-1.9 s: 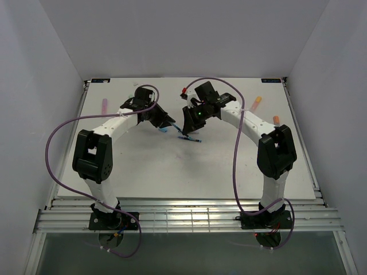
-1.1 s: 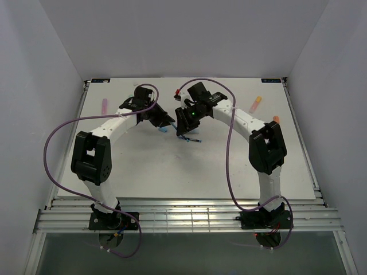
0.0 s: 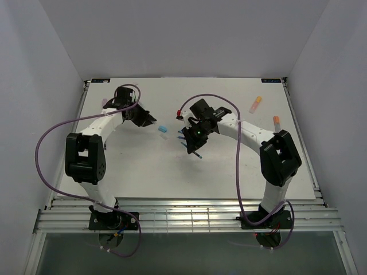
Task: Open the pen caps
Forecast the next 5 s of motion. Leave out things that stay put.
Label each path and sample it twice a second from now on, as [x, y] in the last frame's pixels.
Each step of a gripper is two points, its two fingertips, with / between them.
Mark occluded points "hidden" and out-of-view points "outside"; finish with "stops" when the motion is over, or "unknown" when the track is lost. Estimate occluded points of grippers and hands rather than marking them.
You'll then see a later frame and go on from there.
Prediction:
thin blue pen: [192, 150] [192, 146] [190, 143] [189, 147] stops
clear pen cap: [155, 122] [159, 136] [161, 144] [160, 146] [162, 144] stops
robot's left gripper: [154, 121]/[155, 120] [159, 136]/[160, 134] [160, 145]/[161, 143] [159, 147]/[160, 146] [161, 144]/[162, 142] [161, 143]/[163, 140] [161, 143]/[163, 139] [160, 140]/[164, 135] [159, 134]/[166, 126] [159, 126]/[166, 119] [160, 126]/[168, 120]
robot's right gripper: [189, 152]/[190, 152] [190, 148]/[191, 147] [189, 145]/[189, 144] [188, 150]/[188, 149] [185, 148]/[186, 145] [185, 146]/[186, 143] [185, 140]/[186, 138] [196, 111]/[210, 102] [232, 89]/[249, 90] [246, 101]/[260, 103] [248, 103]/[261, 107]

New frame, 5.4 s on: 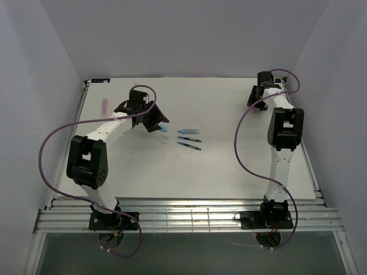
peach highlighter: [255, 106] [256, 105] [234, 111] [201, 128] [186, 132] [183, 133] [182, 135] stops
yellow-orange highlighter cap: hidden hidden hidden [194, 121] [179, 125] [177, 125] [176, 128] stops
robot's left gripper: [161, 128]/[168, 121] [161, 129]/[168, 122] [162, 126]/[170, 119] [168, 124]/[175, 116] [170, 126]/[178, 118] [175, 128]/[182, 121] [175, 131]/[180, 126] [177, 128]/[179, 125] stops
robot's right gripper: [251, 107]/[260, 110] [253, 108]/[257, 109] [232, 115]/[235, 115] [199, 130]/[202, 130] [184, 134]/[187, 133] [181, 133]/[184, 133] [180, 135]/[182, 134] [179, 135]/[182, 135] [177, 134]/[181, 133] [175, 132]/[180, 132] [176, 137]/[178, 137]

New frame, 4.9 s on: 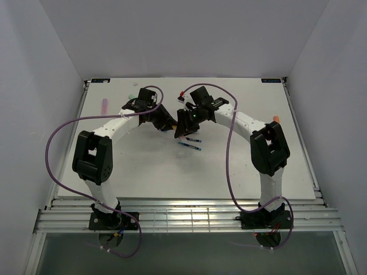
peach highlighter: [180, 135] [185, 140] [192, 146] [190, 135] [195, 149] [190, 155] [187, 153] [188, 149] stops
yellow-orange highlighter cap: [174, 127] [177, 131] [168, 124] [161, 118] [156, 138] [158, 148] [160, 149] [160, 151] [161, 150] [161, 147] [161, 147]
robot's left gripper: [176, 128]/[179, 125] [178, 132]/[180, 129] [163, 121]/[165, 118] [162, 117]/[165, 114] [157, 140]/[159, 137] [159, 150]/[161, 147] [160, 151]/[162, 148] [161, 152]/[163, 149] [161, 149]/[163, 146] [159, 149]/[162, 143] [158, 150]/[162, 144]
robot's right gripper: [176, 136]/[179, 136] [179, 143]/[183, 142] [190, 157]/[194, 156] [186, 128]/[189, 126] [194, 155]/[195, 151] [189, 159]/[191, 156] [187, 158]/[188, 155] [187, 152]/[189, 149] [188, 150]/[190, 147] stops

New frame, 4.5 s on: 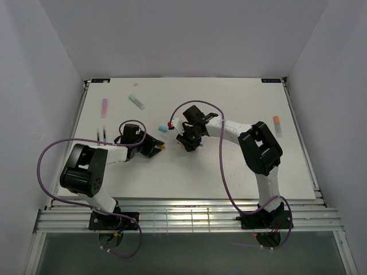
grey highlighter with orange tip: [278, 127] [278, 127] [278, 127] hidden hidden [278, 127] [278, 127] [277, 127] [234, 123] [202, 134] [186, 140]
orange highlighter cap: [276, 120] [276, 120] [276, 120] hidden hidden hidden hidden hidden [220, 115] [196, 126] [179, 132]
robot's left gripper: [159, 149]/[162, 143] [158, 151]/[161, 144] [155, 153]/[159, 146] [154, 150]/[159, 143] [156, 148]/[160, 141] [156, 148]/[161, 142] [157, 150]/[162, 144] [157, 149]/[161, 143] [161, 131]/[166, 124] [165, 129]/[169, 123] [171, 132]/[175, 125]
robot's right gripper: [188, 150]/[189, 146] [188, 150]/[190, 146] [191, 148]/[193, 143] [216, 115]/[223, 112] [266, 119]/[275, 121] [275, 125]/[287, 126] [271, 129]/[282, 130] [274, 127]/[275, 128] [238, 123]/[241, 124] [193, 140]/[196, 140] [184, 141]/[187, 140]

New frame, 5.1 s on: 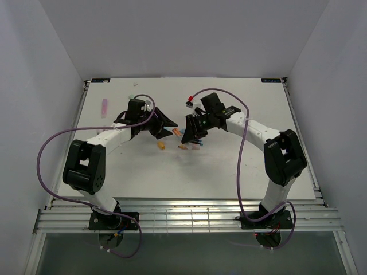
grey highlighter with orange tip: [184, 140] [183, 140] [183, 141] [182, 142] [182, 143] [187, 167] [191, 157] [193, 157] [191, 155] [189, 153] [189, 153]
orange highlighter cap: [177, 132] [175, 132] [175, 133] [175, 134] [175, 135] [161, 114] [155, 135] [152, 147] [153, 152] [155, 152] [157, 153]
robot's left gripper: [172, 133]/[177, 125] [174, 133]/[178, 127] [176, 132]/[178, 129] [176, 132]/[178, 130] [176, 133]/[177, 131] [162, 113]/[163, 110] [155, 135]/[157, 133] [152, 150]/[154, 147] [154, 154]/[156, 151] [155, 154]/[158, 150] [153, 153]/[158, 147]
robot's right gripper: [182, 142]/[185, 141] [180, 142]/[183, 141] [180, 141]/[182, 140] [178, 141]/[182, 140] [178, 142]/[181, 142] [185, 168]/[187, 167] [188, 157]/[190, 155] [192, 160]/[194, 157] [189, 157]/[191, 154] [187, 154]/[189, 151] [188, 153]/[190, 149]

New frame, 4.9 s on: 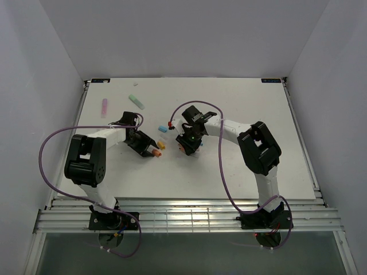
green highlighter: [136, 102] [136, 102] [136, 102] [136, 102] [136, 102] [136, 102] [136, 102] [136, 102] [136, 102] [136, 101] [148, 115]
robot's left gripper: [154, 155]/[158, 148] [148, 144]/[153, 136] [135, 120]/[141, 114] [120, 105]/[128, 99] [123, 102]/[130, 97] [127, 101]/[135, 95] [132, 104]/[141, 99] [134, 105]/[143, 101] [136, 105]/[139, 104] [135, 108]/[139, 106] [148, 112]/[151, 109]
robot's right gripper: [187, 154]/[189, 150] [187, 145]/[192, 137] [189, 151]/[202, 143] [194, 144]/[209, 138] [200, 152]/[215, 146] [206, 158]/[221, 152] [209, 159]/[225, 154] [210, 160]/[226, 155] [211, 161]/[227, 155] [208, 156]/[224, 151] [191, 142]/[206, 139]

